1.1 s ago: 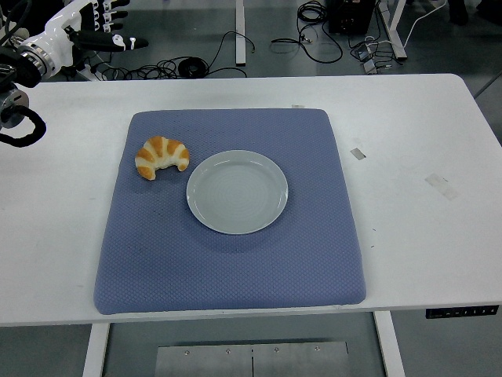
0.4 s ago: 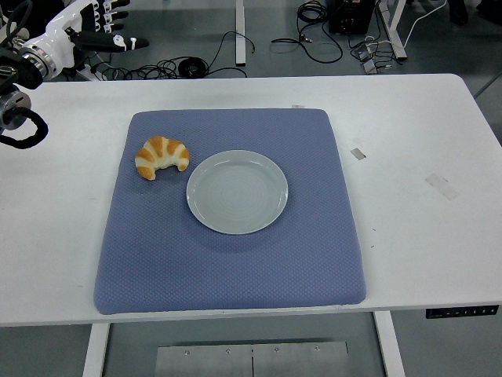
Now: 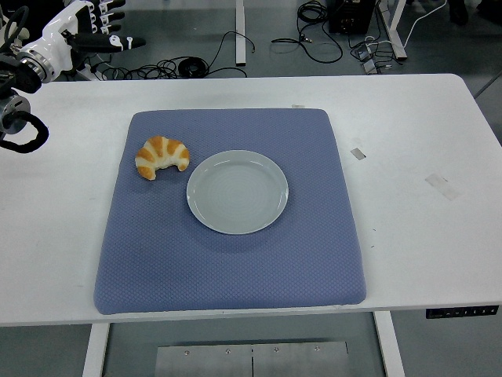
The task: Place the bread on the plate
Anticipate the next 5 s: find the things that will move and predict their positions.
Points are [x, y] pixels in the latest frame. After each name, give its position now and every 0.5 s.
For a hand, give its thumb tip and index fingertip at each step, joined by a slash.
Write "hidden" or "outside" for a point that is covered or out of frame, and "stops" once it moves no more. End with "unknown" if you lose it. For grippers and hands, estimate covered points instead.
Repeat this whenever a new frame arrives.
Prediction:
white and black five-fingered robot hand: [146, 42]/[125, 0] [144, 39]/[123, 0] [146, 42]/[125, 0] [159, 72]/[147, 18] [167, 103]/[168, 46] [164, 133]/[176, 80] [155, 154]/[175, 106] [156, 167]/[179, 121] [160, 174]/[183, 131] [162, 171]/[182, 139] [164, 166]/[181, 145]

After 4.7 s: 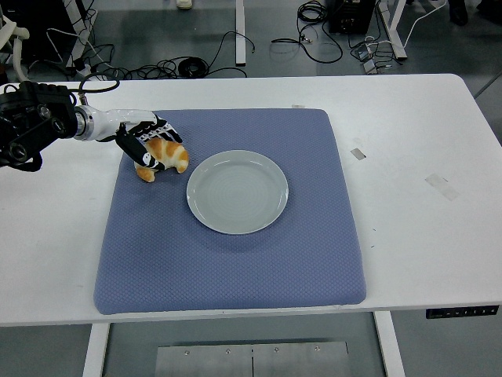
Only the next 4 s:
croissant: [162, 158] [159, 162] [157, 160] [168, 122] [220, 138] [232, 158] [235, 173] [238, 179] [239, 180]
white and black five-fingered robot hand: [164, 167]/[182, 142] [164, 165]/[180, 147] [163, 160]/[178, 145] [174, 121]/[187, 103] [226, 137]/[241, 119] [239, 159]/[255, 142] [238, 170]/[258, 148] [237, 173]/[259, 145] [237, 161]/[260, 120]

